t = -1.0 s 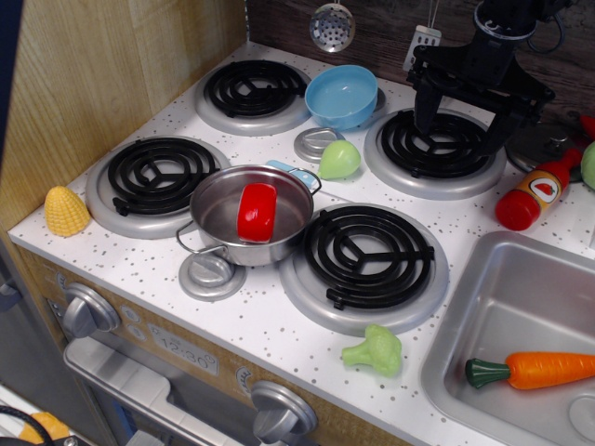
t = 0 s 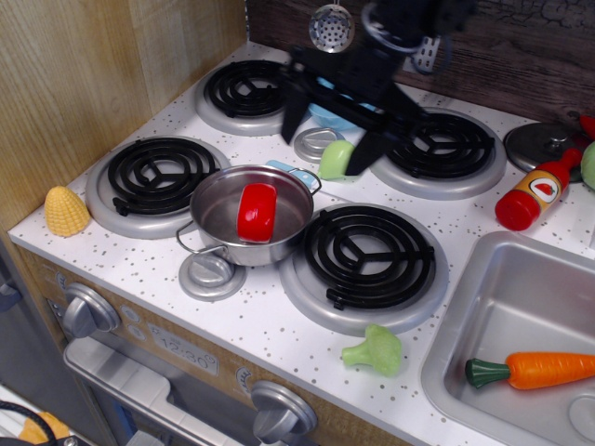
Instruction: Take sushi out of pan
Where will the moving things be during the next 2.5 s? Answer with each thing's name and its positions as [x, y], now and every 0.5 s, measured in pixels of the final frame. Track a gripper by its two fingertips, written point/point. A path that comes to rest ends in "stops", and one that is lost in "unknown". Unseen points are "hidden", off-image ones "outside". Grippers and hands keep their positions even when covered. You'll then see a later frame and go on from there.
red sushi piece: [257, 213] [256, 213] [252, 212] [248, 213] [212, 187] [146, 128]
black gripper: [287, 140]/[351, 175] [220, 175]/[282, 202] [213, 198]/[276, 224] [226, 210]/[272, 229] [191, 182]/[237, 203] [126, 123]/[169, 147]

